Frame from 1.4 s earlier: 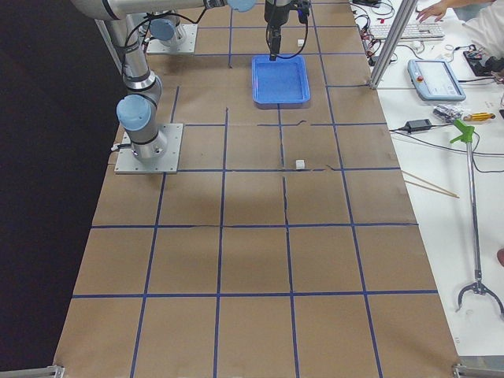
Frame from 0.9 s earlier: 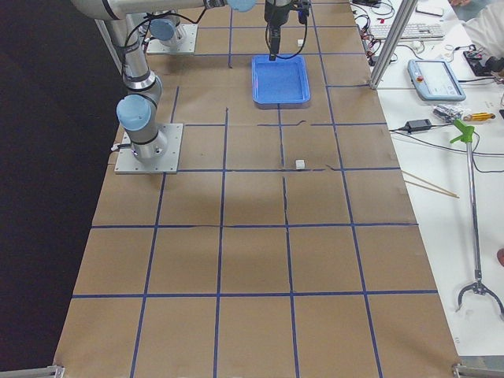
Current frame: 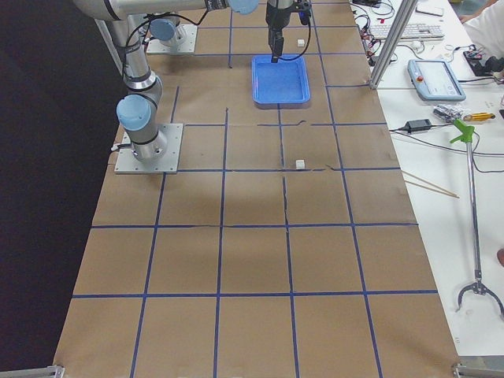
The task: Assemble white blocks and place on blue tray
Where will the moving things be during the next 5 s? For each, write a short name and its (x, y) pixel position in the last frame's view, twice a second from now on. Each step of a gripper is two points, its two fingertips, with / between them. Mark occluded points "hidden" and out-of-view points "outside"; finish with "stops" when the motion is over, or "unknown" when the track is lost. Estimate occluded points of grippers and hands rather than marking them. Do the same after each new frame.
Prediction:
white block: (301, 43) hidden hidden hidden (301, 43) (301, 43) (301, 43) (301, 43) (301, 40) (296, 45) (289, 53)
robot's left gripper: outside outside outside (300, 16)/(302, 26) (300, 33)/(301, 43) (299, 35)/(301, 46) (302, 38)/(303, 48) (302, 42)/(302, 48) (303, 41)/(303, 45) (300, 43)/(297, 46) (291, 56)/(285, 58)
robot's right gripper: (271, 46)/(274, 63) (272, 56)/(283, 72) (275, 83)/(297, 94) (290, 115)/(315, 118) (298, 143)/(322, 143) (296, 158)/(318, 158) (292, 164)/(312, 163) (289, 165)/(309, 164) (293, 167)/(307, 166) (294, 167)/(306, 166) (297, 166)/(306, 165)

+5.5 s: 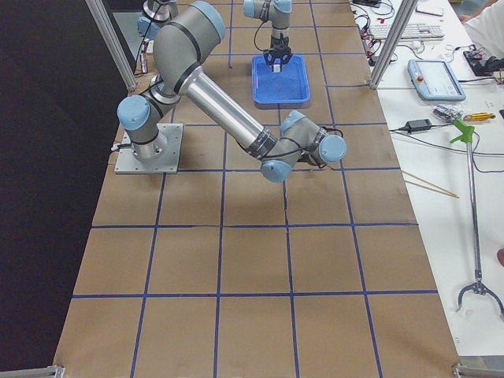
robot's left gripper: (280, 72)/(273, 72) (278, 78)/(272, 78) (280, 79)/(269, 79) (287, 69)/(269, 69) (287, 35)/(269, 36) (278, 8)/(262, 13) outside/(271, 6) outside/(277, 0) outside stops
robot's right gripper: (302, 158)/(310, 158) (297, 136)/(305, 135) (291, 113)/(299, 113) (290, 104)/(298, 104) (289, 95)/(297, 95) (287, 77)/(294, 77) (284, 75)/(291, 75) (277, 80)/(284, 80) (273, 80)/(280, 80) stops

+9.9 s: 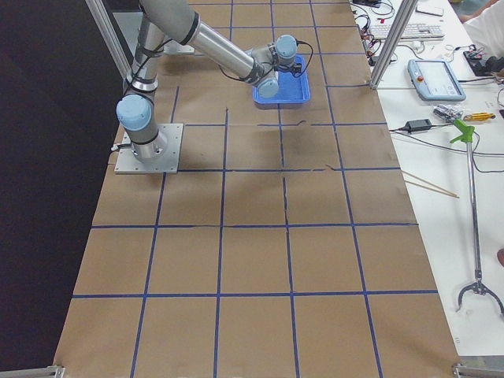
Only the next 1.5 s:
robot's right gripper: (275, 72)/(293, 74) (274, 71)/(292, 78) (274, 70)/(288, 83) (276, 55)/(280, 72)

